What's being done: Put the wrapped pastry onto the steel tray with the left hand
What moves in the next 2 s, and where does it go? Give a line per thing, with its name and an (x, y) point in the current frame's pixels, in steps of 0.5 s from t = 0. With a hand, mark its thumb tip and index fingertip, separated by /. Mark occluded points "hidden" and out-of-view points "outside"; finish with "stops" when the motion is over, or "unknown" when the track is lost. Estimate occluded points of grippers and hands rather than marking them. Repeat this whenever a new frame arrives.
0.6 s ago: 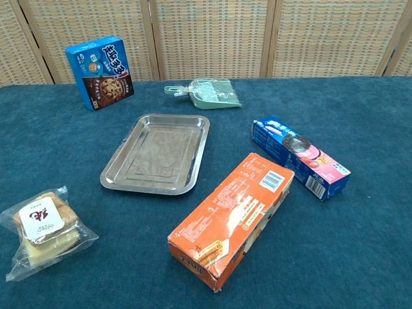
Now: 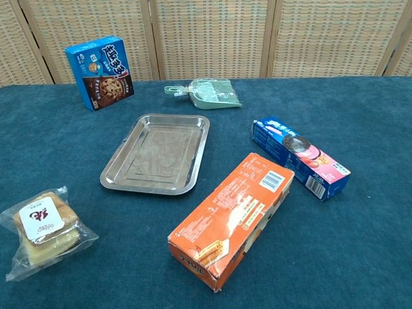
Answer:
wrapped pastry: (48, 231) (49, 231) (66, 181) (111, 122) (148, 140)
left robot hand: outside (13, 245)/(58, 185) (48, 197)/(73, 155) (100, 137)/(114, 99) (136, 133)/(151, 83)

